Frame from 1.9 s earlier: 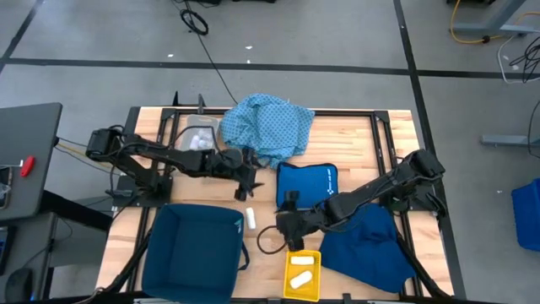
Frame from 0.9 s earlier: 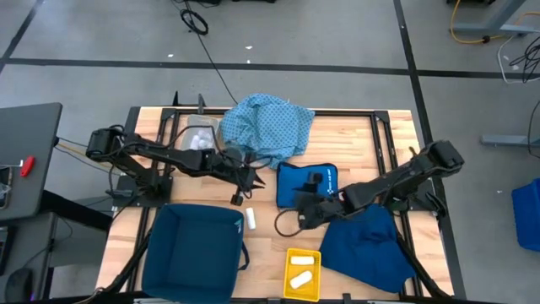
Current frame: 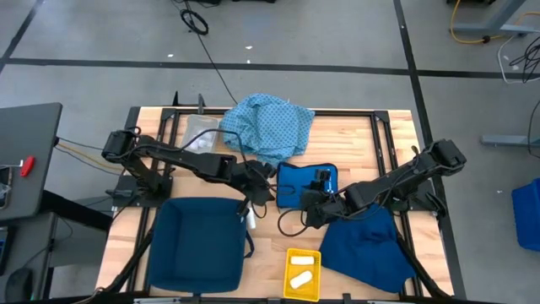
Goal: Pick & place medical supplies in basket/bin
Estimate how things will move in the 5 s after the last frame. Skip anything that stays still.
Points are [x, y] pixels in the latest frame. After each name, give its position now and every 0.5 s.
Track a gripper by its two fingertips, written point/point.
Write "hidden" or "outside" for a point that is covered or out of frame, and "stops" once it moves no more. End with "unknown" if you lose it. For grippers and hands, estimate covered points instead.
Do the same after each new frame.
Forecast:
white gauze roll: [251, 218] [251, 218] [251, 218] [251, 218] [251, 218] hidden hidden hidden [292, 215] [296, 215] [300, 210]
teal fabric basket: [198, 244] [198, 244] [188, 244] stops
robot's left gripper: [274, 198]/[274, 198] [288, 209]/[288, 209] [265, 218]/[264, 219] [260, 213]/[251, 220] [256, 217]/[247, 223] [259, 214]/[254, 219] [277, 210]/[275, 212] [291, 214]/[290, 216] [295, 215]/[294, 217] [300, 215]/[299, 217] [302, 213]/[301, 216]
robot's right gripper: [301, 195]/[303, 186] [302, 195]/[304, 186] [304, 195]/[305, 186] [304, 195]/[306, 186] [304, 195]/[306, 186] [304, 195]/[306, 186] [306, 195]/[307, 186] [306, 198]/[308, 189] [310, 207]/[312, 197] [317, 254]/[312, 242] [326, 242]/[321, 231]

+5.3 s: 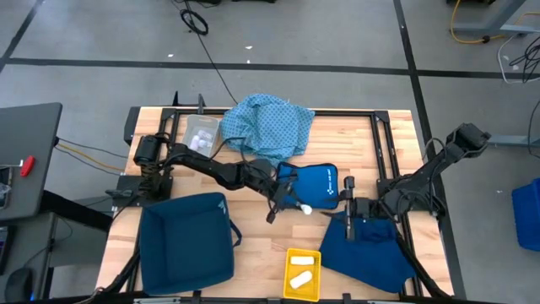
white gauze roll: [303, 208] [307, 199] [308, 197] [309, 192] [309, 191] [310, 188] [309, 186] [309, 184] [309, 185] [309, 187] [309, 198]
robot's left gripper: [308, 206]/[306, 209] [311, 197]/[310, 199] [312, 192]/[311, 195] [312, 188]/[311, 190] [312, 189]/[311, 191] [312, 188]/[311, 191] [311, 191]/[310, 193] [314, 174]/[311, 188] [306, 167]/[304, 181] [270, 149]/[273, 162] [246, 143]/[250, 153]
robot's right gripper: [320, 213]/[320, 202] [315, 201]/[316, 190] [314, 206]/[315, 190] [313, 203]/[314, 187] [310, 194]/[312, 179] [310, 191]/[311, 181] [310, 187]/[310, 186] [310, 185]/[310, 184] [310, 188]/[310, 187] [310, 189]/[310, 188] [311, 198]/[311, 198]

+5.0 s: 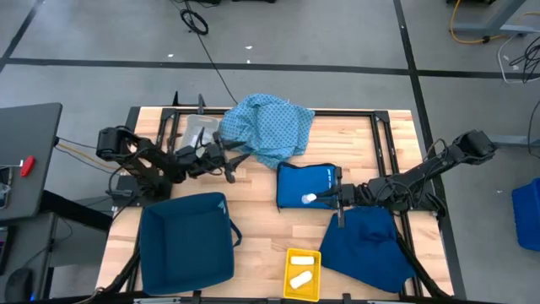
white gauze roll: [309, 198] [306, 220] [303, 241] [301, 258] [300, 261] [302, 263] [302, 269] stops
robot's left gripper: [246, 143]/[250, 153] [245, 142]/[249, 153] [245, 142]/[249, 153] [245, 142]/[249, 153] [245, 142]/[249, 153] [244, 142]/[249, 153] [244, 142]/[249, 153] [247, 144]/[251, 154] [262, 137]/[267, 147] [267, 137]/[270, 147] [268, 140]/[271, 150]
robot's right gripper: [311, 198]/[311, 198] [314, 225]/[313, 224] [307, 251]/[306, 250] [301, 258]/[301, 258] [304, 267]/[301, 256] [302, 267]/[298, 255] [297, 268]/[294, 255] [299, 237]/[300, 224] [299, 204]/[303, 192] [313, 205]/[316, 193] [358, 239]/[361, 227]

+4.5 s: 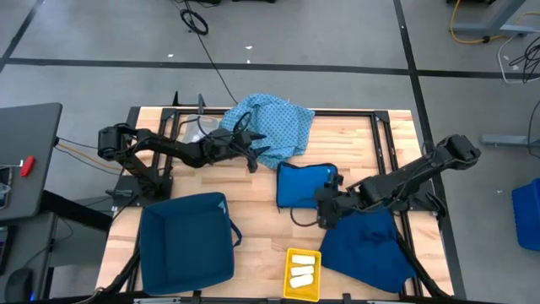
white gauze roll: [302, 271] [302, 271] [302, 271] [300, 272] [297, 273] [297, 273] [297, 273] [297, 273] [297, 273] [294, 272] [280, 270]
dark blue cloth: [367, 247] [366, 248] [366, 249] [363, 251] [359, 255] [359, 258] [359, 259] [359, 260] [358, 262] [353, 259] [332, 237]
yellow plastic bin: [302, 274] [302, 274] [302, 274] [300, 275] [298, 277] [298, 277] [298, 277] [298, 277] [298, 277] [295, 276] [284, 274]
robot's right gripper: [313, 205]/[316, 193] [358, 239]/[361, 227] [355, 250]/[358, 239] [349, 257]/[351, 246] [346, 264]/[350, 250] [345, 268]/[350, 255] [355, 242]/[359, 225] [345, 244]/[349, 230] [347, 236]/[350, 230] [337, 243]/[337, 242] [336, 222]/[336, 221]

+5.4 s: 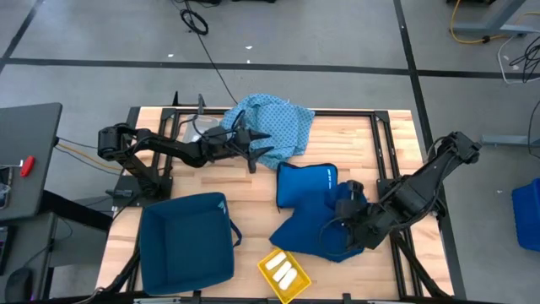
dark blue cloth: [320, 225] [292, 226] [280, 205] [272, 178] [266, 152] [272, 135] [275, 133] [277, 133] [281, 133] [283, 133] [287, 133]
robot's left gripper: [271, 136]/[274, 147] [272, 140]/[273, 152] [262, 133]/[264, 145] [239, 125]/[241, 138] [232, 137]/[230, 158] [231, 133]/[230, 155] [243, 128]/[243, 151] [258, 128]/[261, 150] [276, 120]/[280, 140] [280, 128]/[281, 130] [278, 129]/[278, 131]
robot's right gripper: [331, 215]/[331, 214] [307, 218]/[307, 216] [283, 209]/[283, 208] [275, 162]/[275, 161] [276, 143]/[276, 141] [283, 123]/[283, 122] [285, 120]/[285, 118] [285, 120]/[285, 118] [283, 124]/[283, 123] [281, 129]/[282, 126] [276, 144]/[284, 124]

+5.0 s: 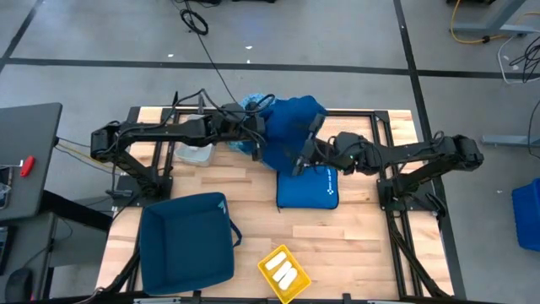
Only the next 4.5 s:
dark blue cloth: [287, 133] [272, 139] [239, 168] [205, 197] [181, 223] [191, 241] [199, 246] [205, 245] [207, 240] [204, 239]
robot's left gripper: [278, 129]/[278, 131] [261, 134]/[261, 136] [210, 139]/[210, 141] [183, 185]/[182, 187] [164, 217]/[162, 219] [181, 242]/[180, 244] [192, 245]/[190, 247] [202, 243]/[201, 244] [210, 232]/[210, 233] [199, 234]/[198, 237]
robot's right gripper: [276, 144]/[284, 124] [279, 164]/[286, 143] [280, 175]/[286, 153] [281, 176]/[286, 155] [281, 172]/[287, 151] [281, 175]/[286, 154] [287, 211]/[285, 189] [307, 209]/[305, 190] [310, 203]/[310, 184] [310, 202]/[310, 184]

